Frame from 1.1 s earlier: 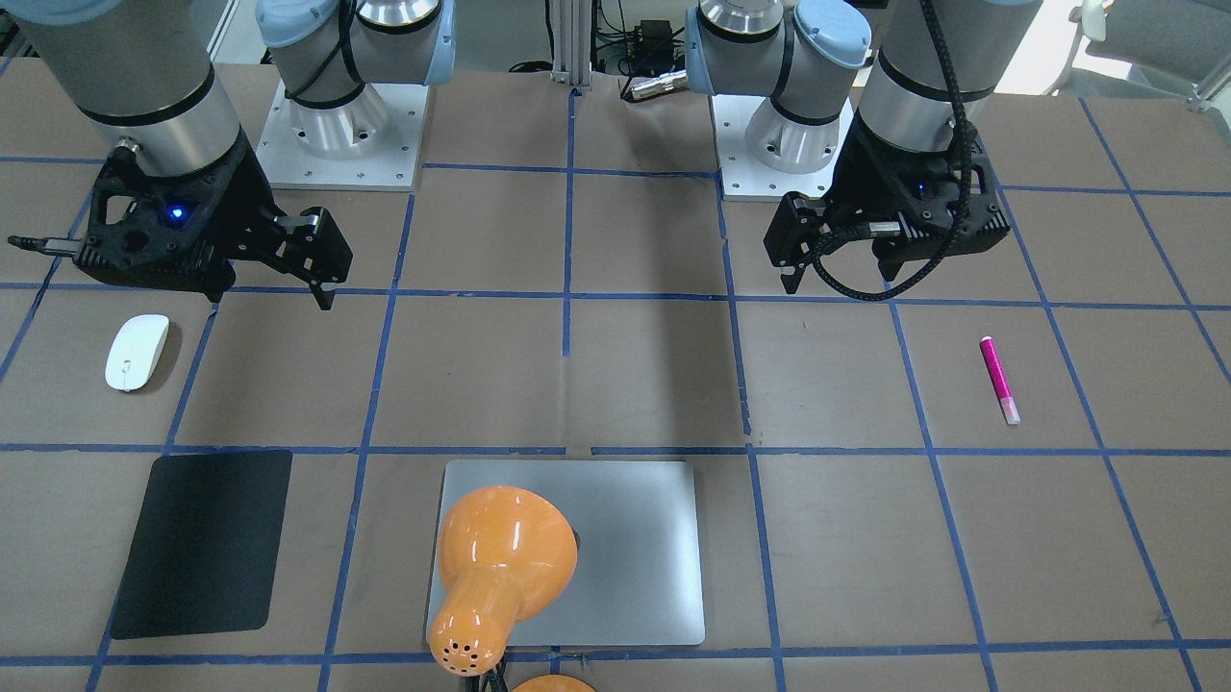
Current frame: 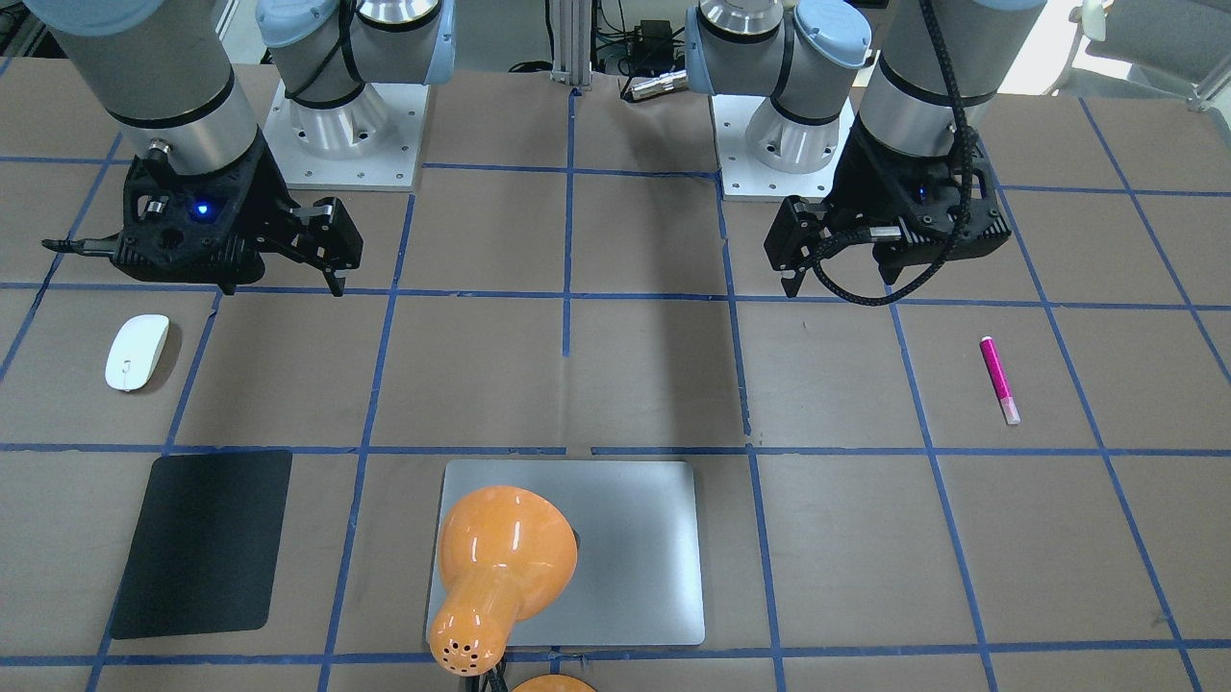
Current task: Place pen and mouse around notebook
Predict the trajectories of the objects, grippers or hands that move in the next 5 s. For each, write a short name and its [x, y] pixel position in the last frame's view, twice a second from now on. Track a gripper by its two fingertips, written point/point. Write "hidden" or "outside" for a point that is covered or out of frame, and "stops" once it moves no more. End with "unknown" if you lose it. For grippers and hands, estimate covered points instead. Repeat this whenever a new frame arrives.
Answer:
white computer mouse: [137, 352] [137, 352] [137, 352] [137, 352] [137, 352] [137, 352] [134, 355] [136, 386] [148, 448] [172, 501] [194, 527]
pink pen: [998, 381] [998, 381] [998, 381] [998, 381] [998, 381] [998, 381] [996, 381] [971, 380] [916, 378] [803, 371] [686, 366]
robot's left gripper: [880, 278]/[791, 290] [881, 267]/[793, 278] [942, 289]/[861, 299] [1037, 350]/[966, 351] [1038, 380]/[977, 375] [1021, 392]/[977, 388] [1004, 396]/[983, 394] [1001, 393]/[990, 392] [954, 388]/[944, 391] [815, 388]/[807, 396] [675, 360]/[672, 370]
robot's right gripper: [337, 290]/[239, 288] [321, 292]/[226, 286] [202, 295]/[116, 281] [158, 341]/[87, 333] [180, 351]/[116, 344] [175, 342]/[109, 337] [177, 347]/[118, 345] [154, 360]/[109, 359] [155, 415]/[104, 415] [215, 505]/[164, 511] [230, 518]/[180, 525]

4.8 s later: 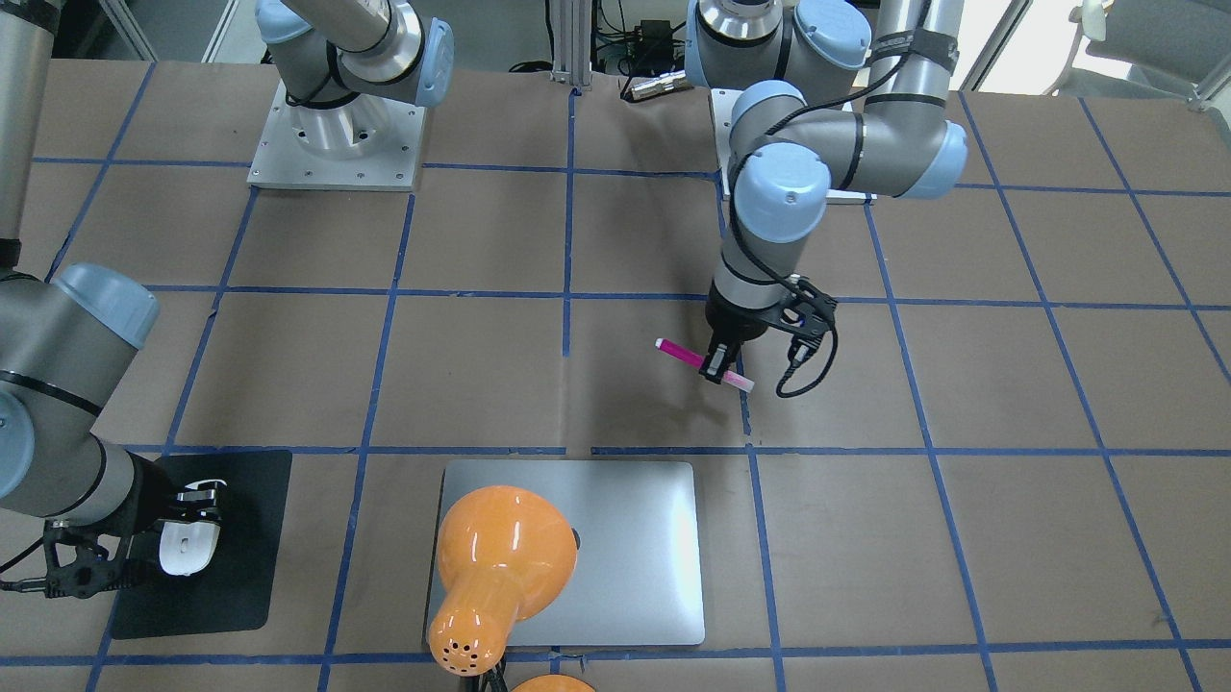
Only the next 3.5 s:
pink pen: [704, 363] [660, 369] [616, 375] [572, 381] stops
robot's left gripper: [721, 371]/[716, 380] [631, 364]/[630, 375] [594, 370]/[593, 382] [586, 380]/[584, 392] [599, 358]/[583, 407] [692, 326]/[636, 369] [837, 243]/[761, 267] [881, 223]/[800, 231]
robot's right gripper: [227, 517]/[176, 523] [234, 519]/[167, 527] [221, 493]/[136, 505] [265, 427]/[167, 439] [298, 321]/[193, 329] [299, 300]/[192, 307] [307, 308]/[202, 315] [314, 313]/[212, 315]

